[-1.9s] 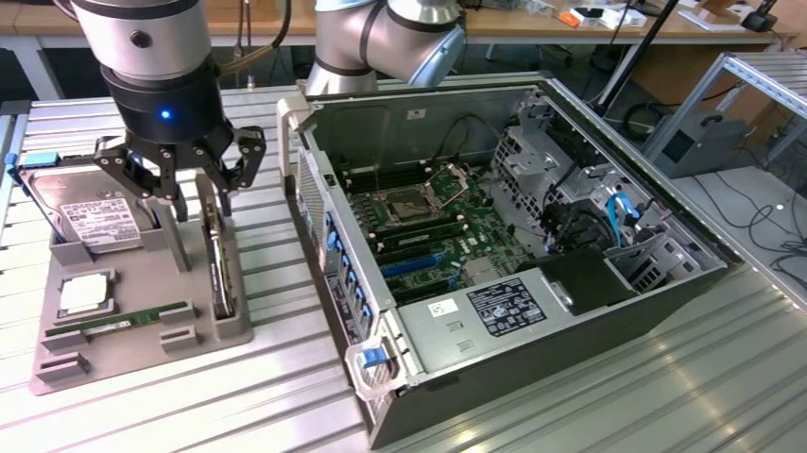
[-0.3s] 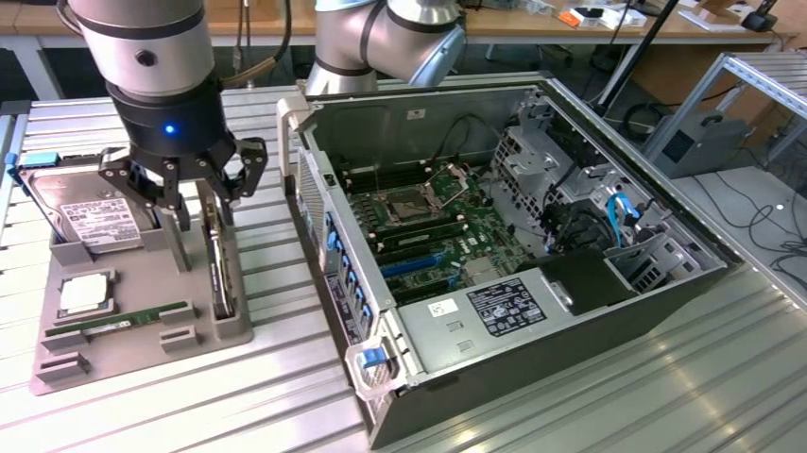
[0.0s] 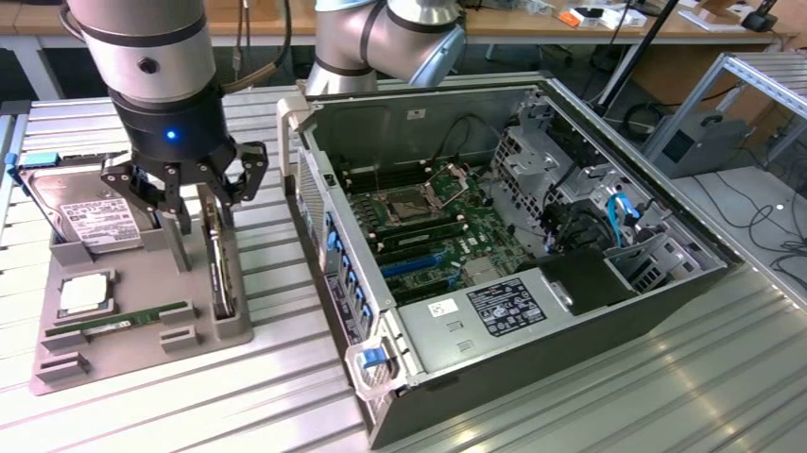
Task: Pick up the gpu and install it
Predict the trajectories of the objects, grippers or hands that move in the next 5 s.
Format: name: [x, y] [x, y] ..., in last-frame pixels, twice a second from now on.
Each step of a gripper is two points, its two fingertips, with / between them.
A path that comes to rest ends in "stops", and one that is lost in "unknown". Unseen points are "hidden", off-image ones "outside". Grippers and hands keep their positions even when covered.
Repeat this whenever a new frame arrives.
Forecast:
gripper: [226, 222]/[188, 227] [228, 228]/[190, 234] [231, 238]/[194, 243] [234, 244]/[197, 249] [235, 251]/[200, 257] [235, 251]/[200, 256] [235, 251]/[200, 256] [234, 251]/[201, 256] [226, 253]/[210, 255] stops

